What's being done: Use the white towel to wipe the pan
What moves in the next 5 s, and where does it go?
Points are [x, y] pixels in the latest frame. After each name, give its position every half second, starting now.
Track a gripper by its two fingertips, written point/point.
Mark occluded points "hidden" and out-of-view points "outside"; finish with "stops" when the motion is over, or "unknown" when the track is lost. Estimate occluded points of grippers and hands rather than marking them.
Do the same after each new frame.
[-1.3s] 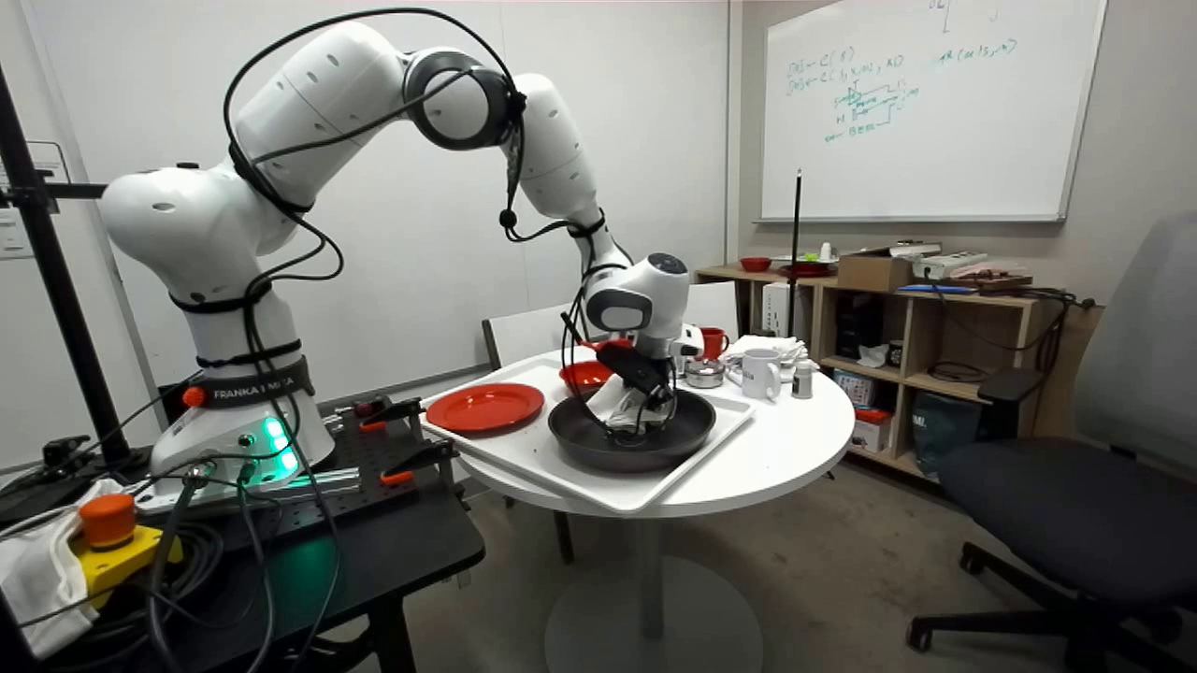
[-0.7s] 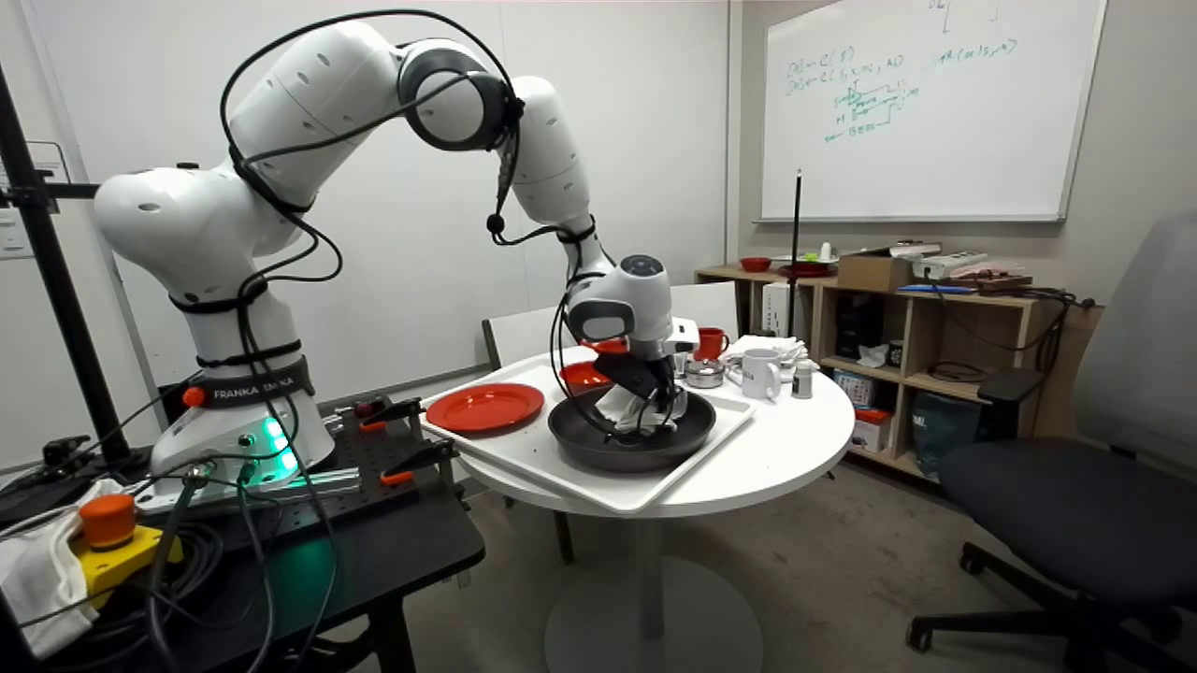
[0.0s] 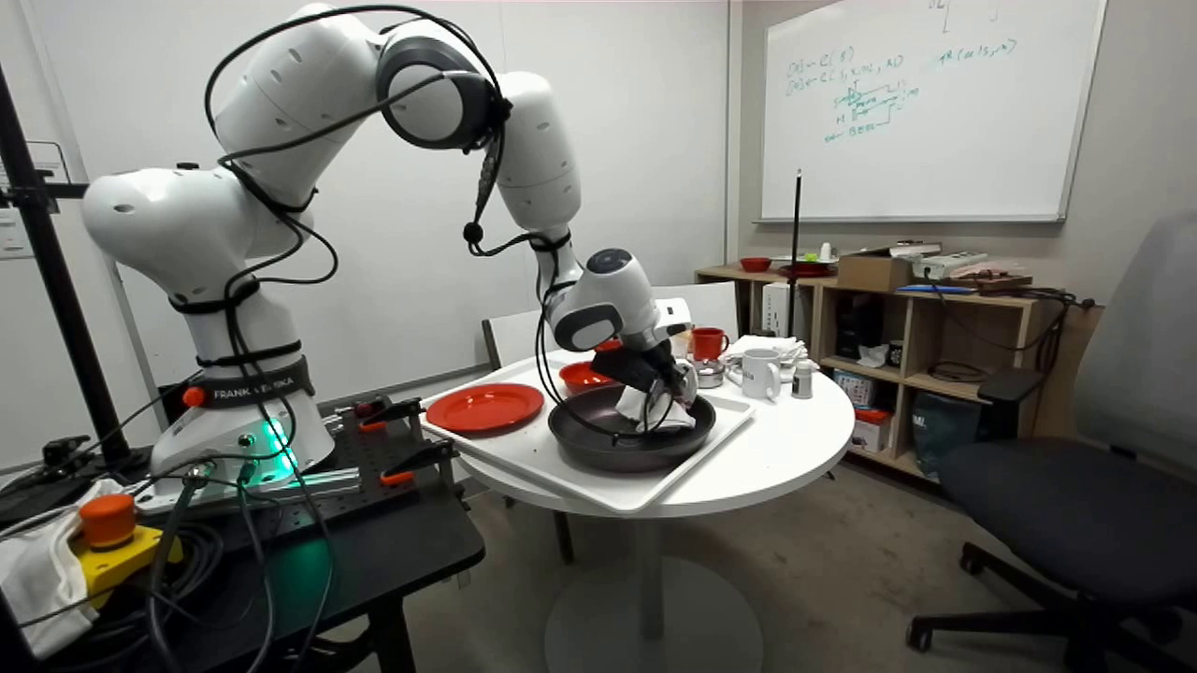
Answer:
white towel: [660, 398] [683, 363] [688, 333] [646, 343] [614, 339] [592, 334] [578, 345] [570, 358] [569, 360] [558, 366] [549, 365]
gripper: [675, 391]/[670, 389] [691, 358]/[686, 356] [700, 326]/[695, 324] [651, 341]/[646, 339] [622, 334]/[618, 331] [603, 329]/[600, 327] [588, 346]/[586, 344] [571, 359]/[568, 358] [573, 360]/[570, 358] [564, 368]/[561, 366] [552, 362]/[549, 360]

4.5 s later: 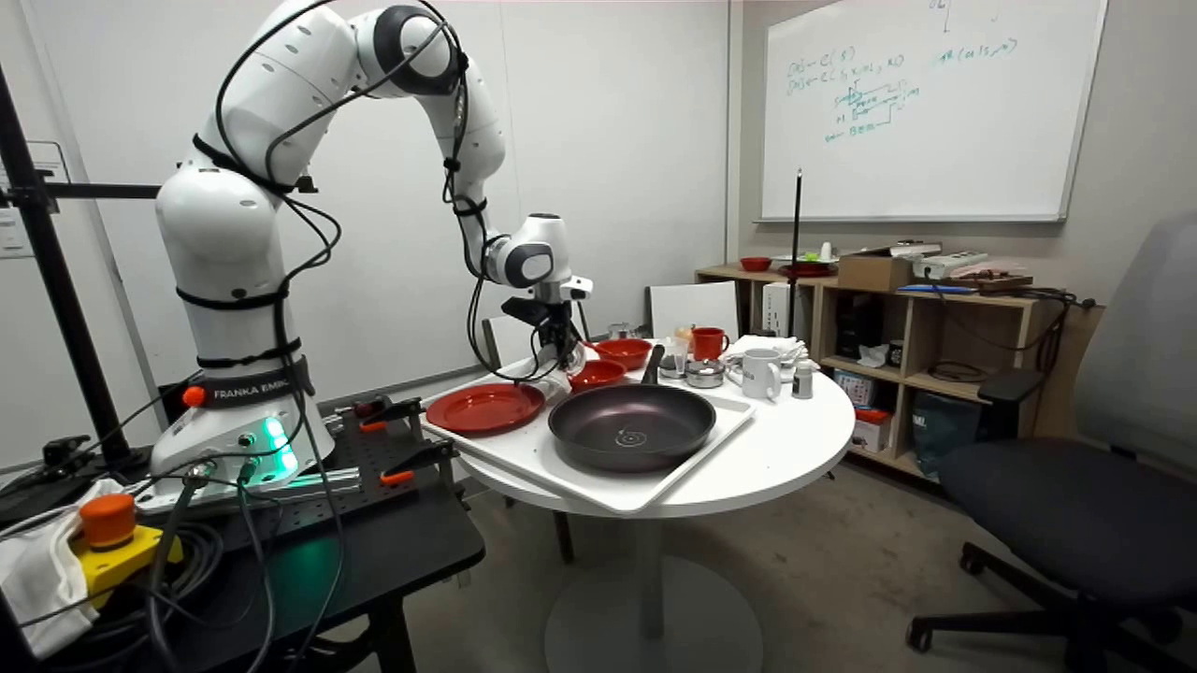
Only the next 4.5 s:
gripper: [563, 368]/[560, 366] [551, 361]/[548, 360] [544, 363]/[541, 362] [547, 376]/[544, 374] [548, 380]/[545, 379] [552, 379]/[539, 375] [556, 378]/[531, 369] [550, 364]/[523, 355] [550, 336]/[525, 328] [553, 333]/[535, 325]

